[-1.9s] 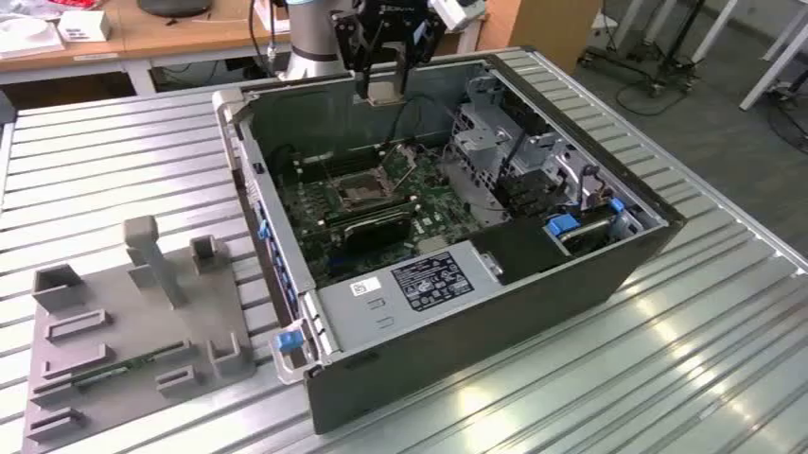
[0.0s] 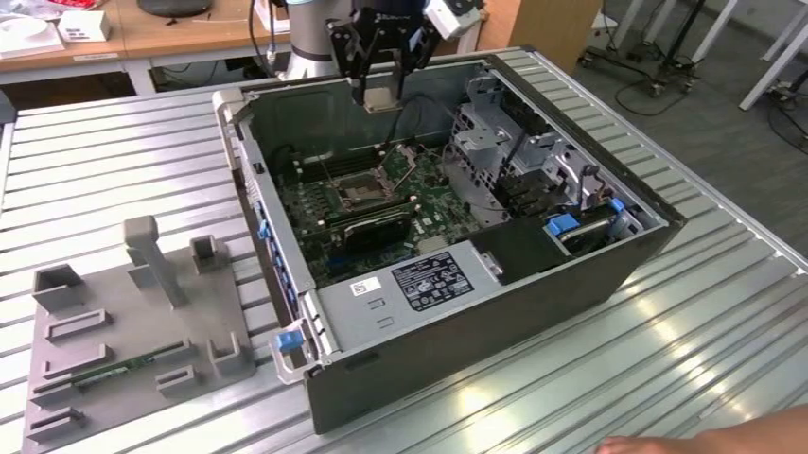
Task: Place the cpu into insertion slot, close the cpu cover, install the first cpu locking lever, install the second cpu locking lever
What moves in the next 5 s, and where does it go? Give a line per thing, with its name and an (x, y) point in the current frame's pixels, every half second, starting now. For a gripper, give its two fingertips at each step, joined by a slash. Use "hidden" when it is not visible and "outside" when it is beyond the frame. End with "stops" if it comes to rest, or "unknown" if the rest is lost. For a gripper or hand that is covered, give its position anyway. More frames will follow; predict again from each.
silver CPU chip: (380, 100) (380, 102) (379, 104) (379, 105) (379, 105) (379, 108) (378, 112) stops
gripper: (393, 101)/(362, 106) (392, 102)/(361, 107) (392, 104)/(361, 110) (391, 104)/(360, 110) (391, 105)/(360, 110) (391, 107)/(360, 113) (391, 112)/(360, 117) stops

